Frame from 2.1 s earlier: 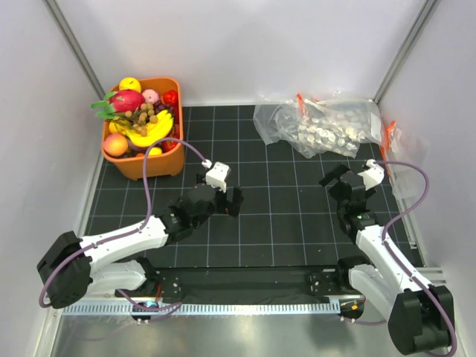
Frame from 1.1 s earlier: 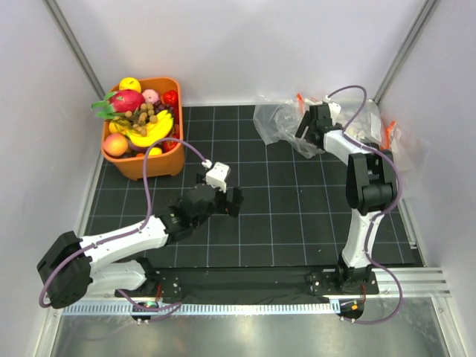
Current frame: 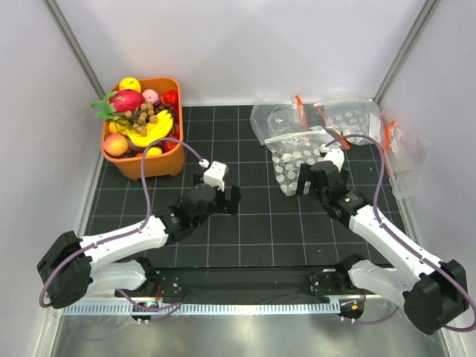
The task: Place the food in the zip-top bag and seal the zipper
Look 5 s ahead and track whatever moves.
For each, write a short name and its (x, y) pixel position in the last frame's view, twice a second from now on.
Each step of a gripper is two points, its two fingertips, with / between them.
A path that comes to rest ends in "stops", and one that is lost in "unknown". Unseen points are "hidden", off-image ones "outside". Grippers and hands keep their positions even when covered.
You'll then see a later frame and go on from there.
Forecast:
polka-dot zip-top bag: (302, 162) (302, 162) (300, 163) (293, 176) (285, 194) (282, 201) (282, 201) (287, 202) (297, 206) stops
robot's left gripper: (216, 186)/(240, 195) (205, 182)/(230, 186) (202, 181)/(227, 183) (202, 182)/(227, 184) (201, 184)/(225, 185) (191, 183)/(214, 179) (189, 182)/(212, 178) (189, 182)/(212, 179) (193, 187)/(217, 185) (198, 188)/(221, 185) (197, 186)/(220, 184)
robot's right gripper: (302, 185)/(328, 187) (276, 159)/(301, 158) (274, 153)/(281, 151) (256, 185)/(256, 185) (255, 203)/(270, 192) (245, 186)/(262, 181) (246, 182)/(264, 178) (257, 180)/(266, 178) (271, 181)/(271, 181) (257, 177)/(277, 175) (265, 184)/(283, 180)

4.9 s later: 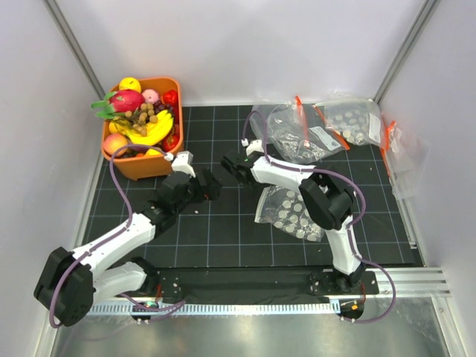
polka-dot zip-top bag: (297, 206) (304, 207) (314, 208) (317, 207) (314, 203) (313, 203) (316, 206) (316, 206) (316, 205) (307, 197) (294, 195)
robot's left gripper: (197, 186)/(220, 184) (197, 186)/(220, 184) (197, 186)/(220, 184) (217, 194)/(238, 193) (258, 199)/(276, 196) (267, 196)/(284, 192) (249, 201)/(264, 195) (222, 198)/(237, 190) (215, 195)/(231, 187) (215, 197)/(233, 190) (236, 193)/(255, 188)
robot's right gripper: (263, 183)/(281, 179) (276, 188)/(288, 185) (290, 187)/(290, 187) (290, 188)/(290, 188) (289, 184)/(289, 184) (288, 184)/(288, 184) (283, 188)/(297, 188) (278, 205)/(293, 199) (287, 204)/(295, 200) (286, 193)/(286, 193) (271, 189)/(272, 189)

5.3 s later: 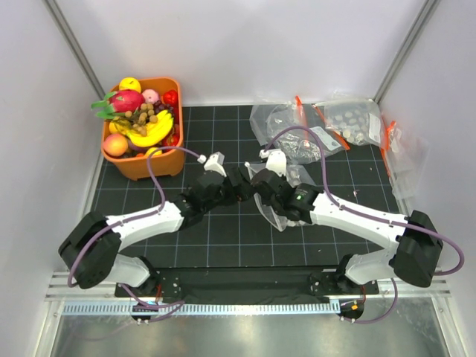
polka-dot zip-top bag: (286, 195) (282, 196) (281, 188) (282, 181) (283, 174) (283, 171) (282, 172) (281, 173) stops
yellow banana bunch: (149, 130) (149, 130) (149, 130) (149, 130) (149, 130) (149, 130) (149, 130) (149, 130) (150, 129) (150, 128) (170, 134)
robot's left gripper: (238, 193)/(256, 188) (251, 191)/(251, 191) (250, 182)/(250, 182) (248, 182)/(248, 182) (245, 180)/(247, 180) (211, 164)/(236, 161) (135, 149)/(155, 132) (124, 138)/(139, 126) (121, 133)/(126, 128) (123, 124)/(125, 122) (134, 124)/(137, 122)
robot's right gripper: (268, 190)/(268, 190) (265, 190)/(265, 190) (276, 180)/(280, 179) (275, 181)/(275, 181) (285, 151)/(286, 151) (285, 158)/(285, 158) (279, 158)/(279, 158) (277, 162)/(277, 162) (276, 163)/(276, 162) (276, 164)/(276, 164) (272, 165)/(273, 165)

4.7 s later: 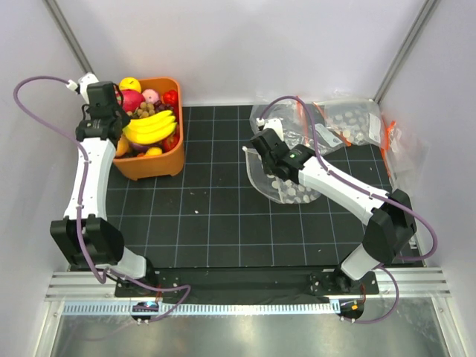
polka-dot zip-top bag: (280, 176) (280, 176) (277, 169) (277, 172) (277, 179) (277, 185) (280, 187) (284, 186) (285, 187) (282, 185) (281, 184)
yellow banana bunch: (148, 127) (190, 140) (220, 161) (236, 165) (239, 165) (250, 175) (259, 177) (267, 182) (274, 187) (285, 193) (284, 193)
robot's left gripper: (119, 120)/(122, 118) (158, 124)/(160, 123) (193, 142)/(196, 142) (218, 144)/(221, 144) (227, 140)/(231, 141) (232, 153)/(236, 153) (237, 155)/(241, 155) (249, 159)/(252, 158) (252, 169)/(264, 167) (239, 170)/(256, 169) (227, 187)/(244, 186)
robot's right gripper: (273, 164)/(273, 164) (272, 165)/(273, 165) (269, 157)/(269, 157) (269, 158)/(269, 158) (264, 162)/(264, 162) (259, 170)/(259, 170) (259, 167)/(259, 167) (260, 162)/(260, 162) (265, 168)/(265, 168) (272, 172)/(272, 172) (273, 170)/(273, 170)

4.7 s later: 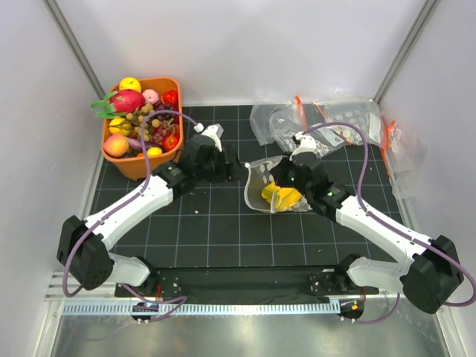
polka-dot zip-top bag: (282, 185) (281, 184) (269, 178) (261, 170) (282, 170) (279, 178) (278, 179) (278, 179) (278, 179) (276, 180) (273, 181)
yellow banana bunch: (285, 193) (284, 193) (267, 191) (258, 187) (292, 184) (289, 188) (289, 189) (289, 189) (289, 190) (287, 190) (283, 190)
brown longan cluster: (141, 121) (141, 121) (141, 121) (141, 121) (141, 121) (141, 121) (141, 122) (139, 124) (138, 127) (196, 148) (237, 166)
robot's left gripper: (227, 174)/(245, 173) (235, 190)/(250, 188) (255, 179)/(255, 179) (240, 162)/(241, 162) (177, 145)/(204, 139) (112, 141)/(130, 122) (112, 131)/(124, 116) (120, 125)/(120, 125) (120, 119)/(120, 119) (182, 130)/(183, 130) (228, 155)/(228, 155)
robot's right gripper: (273, 171)/(273, 171) (272, 168)/(272, 168) (278, 164)/(278, 164) (287, 156)/(287, 156) (286, 153)/(287, 153) (279, 161)/(279, 161) (276, 163)/(276, 163) (276, 163)/(276, 163) (274, 164)/(274, 164) (270, 167)/(271, 167) (268, 165)/(268, 165)

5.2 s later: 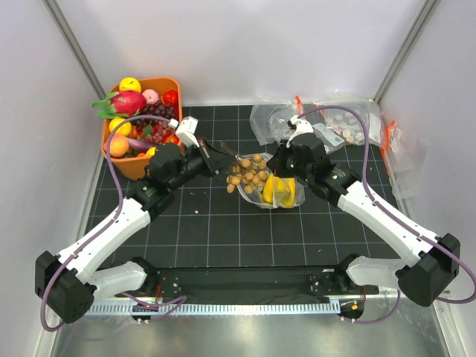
polka-dot zip-top bag: (271, 181) (270, 181) (268, 181) (269, 183) (271, 185) (271, 184) (272, 183) (257, 171) (286, 177) (265, 178) (267, 180)
yellow banana bunch: (280, 190) (277, 190) (277, 192) (282, 196) (278, 197) (281, 196) (284, 195) (254, 189) (300, 187) (270, 191) (277, 190)
brown longan cluster: (246, 173) (254, 181) (255, 179) (261, 183) (265, 185) (267, 181) (270, 181) (255, 171) (283, 177) (263, 178) (264, 179)
robot's left gripper: (234, 156)/(234, 156) (244, 165)/(244, 165) (249, 162)/(249, 162) (263, 165)/(263, 165) (250, 169)/(270, 169) (221, 178)/(240, 175) (242, 185)/(242, 185) (224, 163)/(232, 164) (165, 146)/(193, 139) (120, 138)/(145, 127) (110, 145)/(132, 137)
robot's right gripper: (269, 164)/(269, 164) (269, 164)/(269, 164) (268, 164)/(268, 164) (268, 165)/(268, 165) (275, 162)/(275, 162) (277, 162)/(277, 162) (281, 162)/(281, 162) (286, 158)/(286, 158) (285, 154)/(285, 154) (280, 154)/(280, 154) (277, 156)/(277, 156)

